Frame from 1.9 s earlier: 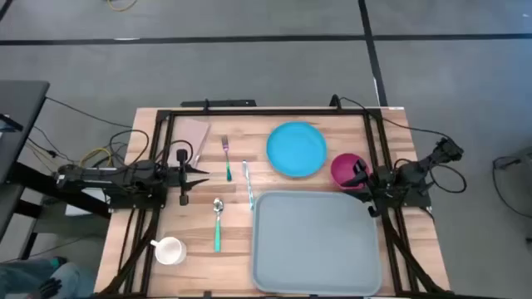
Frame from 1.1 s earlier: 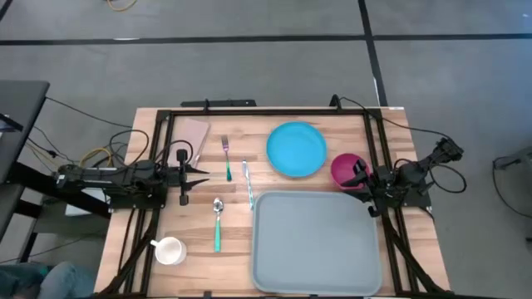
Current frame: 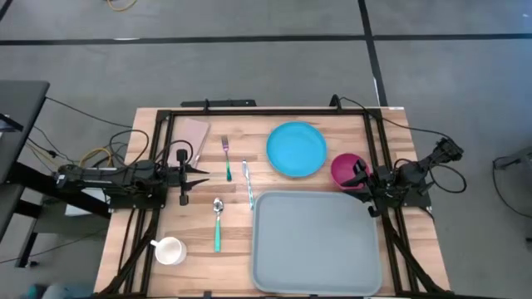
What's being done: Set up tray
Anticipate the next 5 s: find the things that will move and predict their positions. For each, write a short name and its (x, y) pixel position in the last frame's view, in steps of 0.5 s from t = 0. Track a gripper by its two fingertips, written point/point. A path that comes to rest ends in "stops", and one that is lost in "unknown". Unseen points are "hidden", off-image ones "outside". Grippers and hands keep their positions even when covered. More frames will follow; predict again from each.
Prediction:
robot's right gripper: (343, 191)/(341, 186) (343, 191)/(341, 186) (343, 191)/(341, 186) (343, 191)/(341, 186) (343, 191)/(341, 186) (343, 191)/(341, 186) (343, 191)/(341, 186) (342, 191)/(341, 186) (343, 191)/(341, 185) (345, 189)/(344, 183) (346, 172)/(346, 167)

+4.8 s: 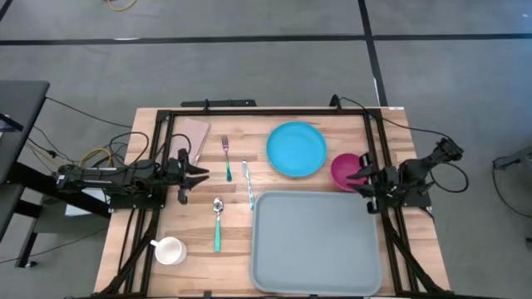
robot's left gripper: (209, 172)/(210, 176) (209, 171)/(210, 175) (207, 163)/(208, 168) (204, 160)/(204, 165) (202, 158)/(203, 163) (202, 157)/(202, 162) (186, 134)/(188, 138) (189, 169)/(189, 173) (177, 221)/(178, 225) (165, 238)/(166, 243) (171, 234)/(171, 239)
robot's right gripper: (347, 183)/(346, 177) (346, 163)/(346, 158) (341, 154)/(343, 150) (350, 158)/(350, 153) (317, 158)/(318, 147) (294, 168)/(297, 154) (294, 169)/(297, 157) (302, 168)/(306, 159) (302, 174)/(305, 165) (298, 178)/(301, 169) (298, 177)/(300, 168)

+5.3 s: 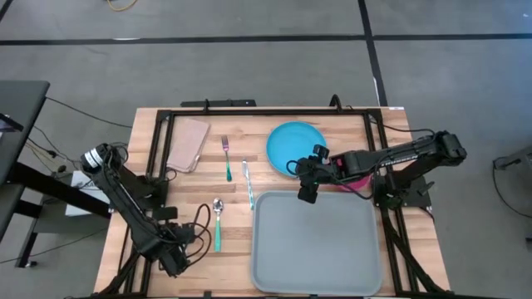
white cup: hidden hidden hidden hidden (263, 213) (272, 206) (274, 204) (267, 204) stops
robot's left gripper: (173, 234)/(173, 239) (173, 234)/(173, 239) (181, 236)/(181, 236) (241, 195)/(241, 195) (261, 199)/(261, 199) (265, 192)/(265, 193) (269, 188)/(269, 188) (264, 192)/(264, 192) (264, 189)/(265, 192) (259, 176)/(259, 180) (249, 152)/(250, 156)
robot's right gripper: (298, 177)/(301, 168) (298, 177)/(301, 168) (298, 177)/(301, 168) (310, 177)/(313, 168) (315, 182)/(317, 173) (314, 183)/(317, 173) (314, 183)/(317, 173) (314, 183)/(317, 174) (314, 184)/(317, 174) (315, 184)/(317, 174) (295, 182)/(298, 172)

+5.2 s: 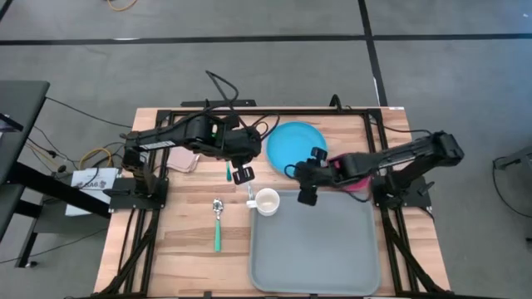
blue plate: (297, 149) (297, 149) (297, 148) (297, 147) (307, 149) (302, 166) (314, 205) (320, 232) (313, 233) stops
robot's right gripper: (297, 179)/(300, 170) (301, 176)/(302, 170) (298, 179)/(299, 173) (295, 175)/(296, 169) (300, 174)/(300, 174) (297, 198)/(297, 198) (311, 237)/(311, 236) (319, 263)/(319, 262) (310, 264)/(310, 261) (314, 256)/(313, 251) (298, 258)/(298, 258)

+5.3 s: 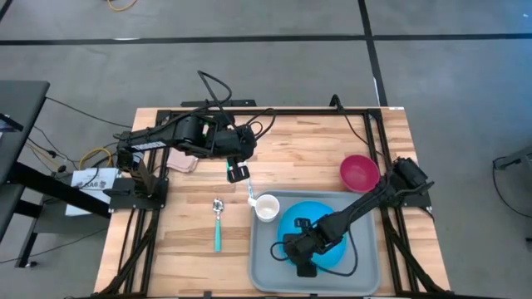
blue plate: (312, 237) (309, 240) (306, 244) stops
pink bowl: (359, 174) (359, 174) (359, 174) (359, 174) (359, 174) (359, 174) (359, 174) (359, 174) (359, 174) (356, 177) (338, 195)
robot's right gripper: (295, 252)/(295, 252) (287, 264)/(287, 264) (285, 273)/(285, 273) (293, 260)/(293, 260) (329, 220)/(330, 215) (346, 198)/(348, 189) (354, 189)/(356, 182) (354, 191)/(356, 185) (350, 189)/(353, 184) (347, 189)/(349, 185) (349, 191)/(349, 191)

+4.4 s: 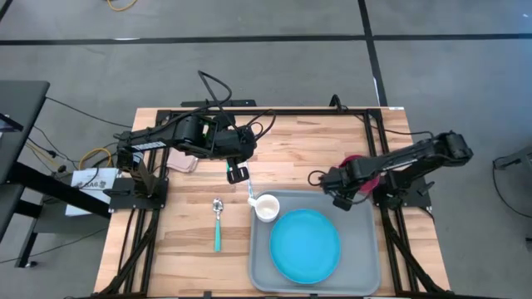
pink bowl: (359, 174) (342, 191) (325, 209) (311, 224) (311, 230) (311, 235) stops
robot's right gripper: (346, 190)/(349, 185) (349, 191)/(350, 190) (315, 220)/(315, 220) (318, 251)/(317, 250) (317, 254)/(316, 252) (317, 260)/(315, 257) (318, 261)/(316, 257) (327, 250)/(325, 246) (327, 209)/(327, 205) (318, 207)/(318, 203) (320, 201)/(320, 197)

